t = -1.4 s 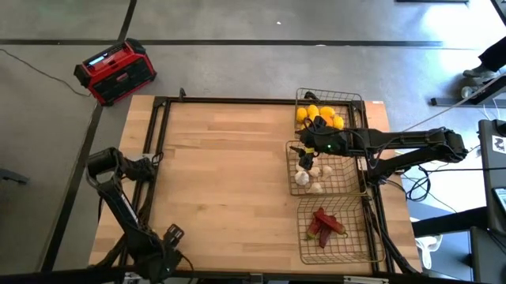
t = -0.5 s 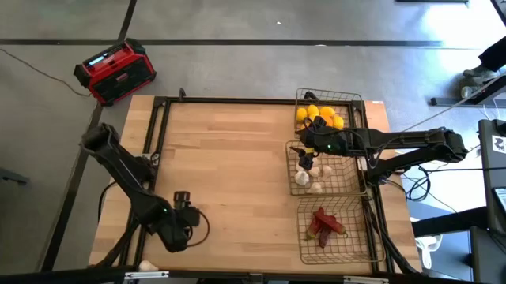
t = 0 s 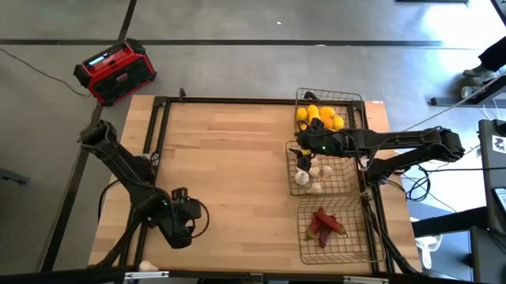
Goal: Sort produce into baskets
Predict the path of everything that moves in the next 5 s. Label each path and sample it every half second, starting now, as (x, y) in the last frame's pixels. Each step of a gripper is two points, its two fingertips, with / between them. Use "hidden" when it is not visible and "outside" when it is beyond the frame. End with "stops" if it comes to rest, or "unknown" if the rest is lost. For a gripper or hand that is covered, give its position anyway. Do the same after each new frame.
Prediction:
large pale yellow fruit: hidden hidden hidden hidden hidden hidden hidden (223, 160) (234, 157) (245, 154) (247, 153)
robot's left gripper: (193, 211)/(194, 226) (176, 221)/(182, 242) (163, 223)/(178, 235) (161, 224)/(178, 232) (163, 223)/(176, 231) (178, 213)/(184, 223) (199, 179)/(204, 190) (228, 149)/(233, 162) (242, 147)/(247, 159) stops
robot's right gripper: (289, 148)/(295, 135) (289, 149)/(294, 135) (289, 148)/(294, 134) (289, 148)/(294, 134) (289, 148)/(294, 134) (289, 149)/(294, 135) (287, 153)/(291, 140) (267, 162)/(269, 148) (249, 169)/(248, 155) (247, 166)/(245, 152) (247, 165)/(246, 156)

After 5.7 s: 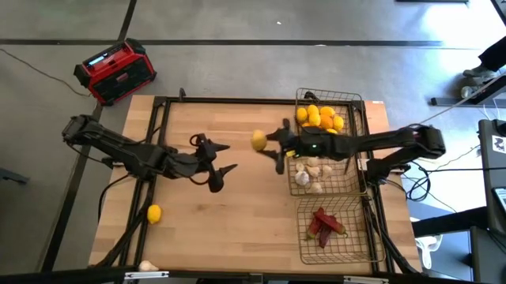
large pale yellow fruit: (259, 140) (307, 110) (324, 106) hidden hidden hidden hidden (335, 122) stops
robot's left gripper: (230, 148)/(237, 164) (229, 152)/(236, 168) (230, 152)/(237, 168) (231, 153)/(238, 169) (231, 153)/(238, 169) (231, 153)/(238, 169) (235, 148)/(242, 163) (234, 158)/(239, 175) (198, 179)/(203, 194) (168, 196)/(179, 207) (154, 204)/(166, 214)
robot's right gripper: (255, 150)/(257, 140) (303, 118)/(310, 110) (326, 112)/(334, 106) (328, 118)/(335, 115) (327, 125)/(334, 121) (326, 127)/(337, 121) (326, 113)/(337, 106) (316, 122)/(325, 111) (314, 128)/(321, 115) stops

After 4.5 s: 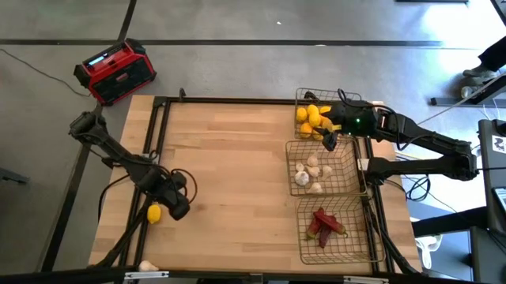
yellow lemon: (154, 214) (155, 216) (155, 218) (154, 220) (154, 221) hidden (215, 185) (230, 173) (247, 161) (253, 160) (262, 155)
robot's left gripper: (168, 196)/(179, 207) (154, 204)/(166, 214) (147, 207)/(160, 217) (149, 211)/(160, 221) (155, 214)/(160, 220) (172, 211)/(175, 217) (203, 192)/(205, 199) (230, 169)/(231, 176) (245, 155)/(246, 163) (253, 156)/(254, 164) (253, 156)/(255, 167)
robot's right gripper: (314, 128)/(321, 115) (314, 128)/(321, 115) (314, 128)/(321, 115) (314, 128)/(321, 115) (314, 128)/(321, 115) (313, 129)/(320, 117) (300, 139)/(304, 126) (285, 150)/(286, 136) (268, 170)/(267, 155) (252, 173)/(250, 157) (252, 168)/(251, 160)

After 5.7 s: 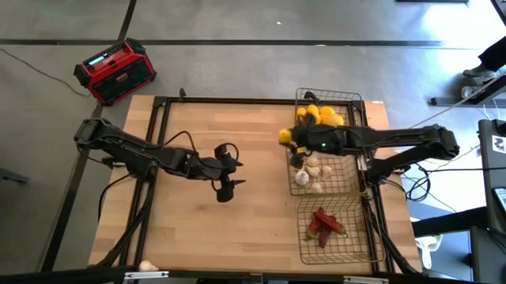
yellow lemon: (285, 136) (323, 115) (323, 105) hidden hidden hidden hidden (315, 111) stops
robot's left gripper: (243, 165)/(245, 180) (243, 166)/(246, 180) (243, 166)/(246, 180) (243, 166)/(245, 180) (243, 166)/(245, 180) (243, 166)/(245, 180) (244, 165)/(245, 180) (246, 163)/(248, 178) (224, 174)/(225, 189) (188, 208)/(190, 222) (165, 224)/(172, 235)
robot's right gripper: (279, 143)/(282, 134) (311, 120)/(317, 113) (319, 111)/(326, 105) (314, 116)/(321, 112) (312, 125)/(319, 121) (311, 127)/(319, 121) (311, 127)/(320, 120) (311, 121)/(319, 113) (302, 136)/(307, 123) (300, 142)/(304, 129) (298, 142)/(301, 128)

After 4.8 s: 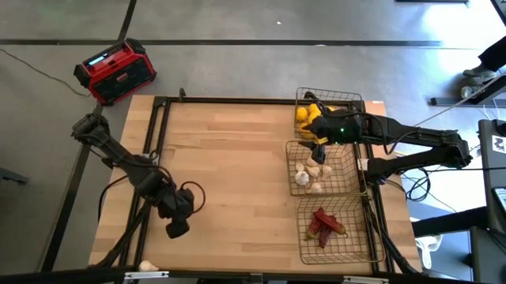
garlic bulb: (147, 267) (147, 267) (147, 267) (147, 267) (147, 267) (147, 266) (150, 258) stops
robot's left gripper: (173, 217)/(179, 229) (155, 242)/(164, 250) (154, 254)/(163, 262) (147, 263)/(150, 271) (145, 260)/(147, 265) (143, 264)/(144, 269) (155, 250)/(156, 253) (169, 242)/(170, 243) (180, 239)/(183, 248) (171, 254)/(171, 266) (161, 253)/(161, 264)

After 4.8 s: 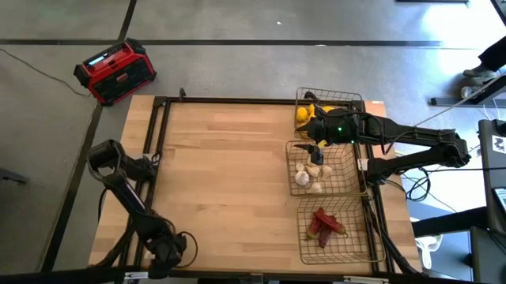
garlic bulb: (152, 254) (151, 256) (153, 254) hidden (206, 186) (224, 175) (242, 163) (250, 164) (251, 164) hidden hidden
robot's left gripper: (162, 253)/(161, 264) (161, 253)/(160, 263) (164, 253)/(164, 253) (187, 225)/(187, 226) (213, 182)/(213, 184) (230, 160)/(231, 162) (246, 156)/(246, 159) (254, 158)/(255, 160) (254, 158)/(255, 161) (243, 158)/(245, 168) (238, 161)/(239, 170)
robot's right gripper: (295, 145)/(296, 131) (295, 145)/(296, 131) (295, 145)/(296, 131) (294, 145)/(296, 131) (292, 144)/(294, 131) (276, 158)/(274, 144) (256, 171)/(253, 151) (250, 175)/(246, 155) (246, 172)/(244, 162) (258, 166)/(258, 156) (294, 164)/(294, 155)

